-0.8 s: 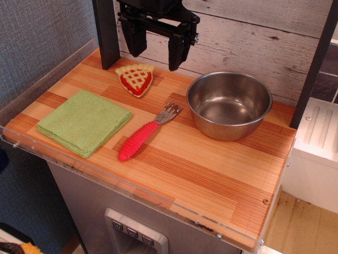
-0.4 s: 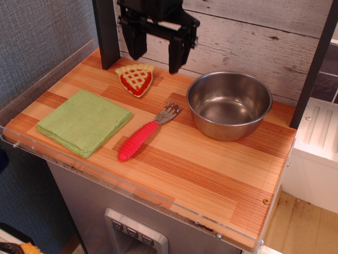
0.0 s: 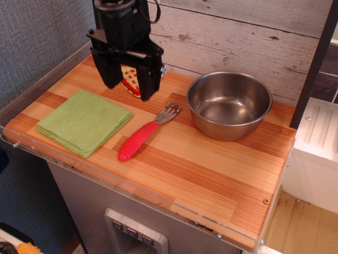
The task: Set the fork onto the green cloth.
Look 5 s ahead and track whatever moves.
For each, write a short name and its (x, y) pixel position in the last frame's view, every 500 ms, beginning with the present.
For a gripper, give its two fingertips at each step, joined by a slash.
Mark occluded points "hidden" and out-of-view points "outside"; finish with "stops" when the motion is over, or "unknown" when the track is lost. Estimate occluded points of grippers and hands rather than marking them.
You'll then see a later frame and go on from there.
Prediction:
red-handled fork: (148, 132) (148, 132) (148, 132) (141, 125) (129, 113) (118, 102) (86, 106) (60, 113) (72, 117) (78, 119) (79, 119)
black gripper: (112, 87)/(145, 99) (101, 116)/(132, 133) (112, 137)/(142, 156) (111, 138)/(137, 156) (102, 127)/(122, 141) (93, 115)/(107, 125) (62, 119)/(77, 129) (36, 126)/(52, 135) (47, 127)/(65, 135) (56, 121)/(80, 131) (63, 110)/(96, 124)

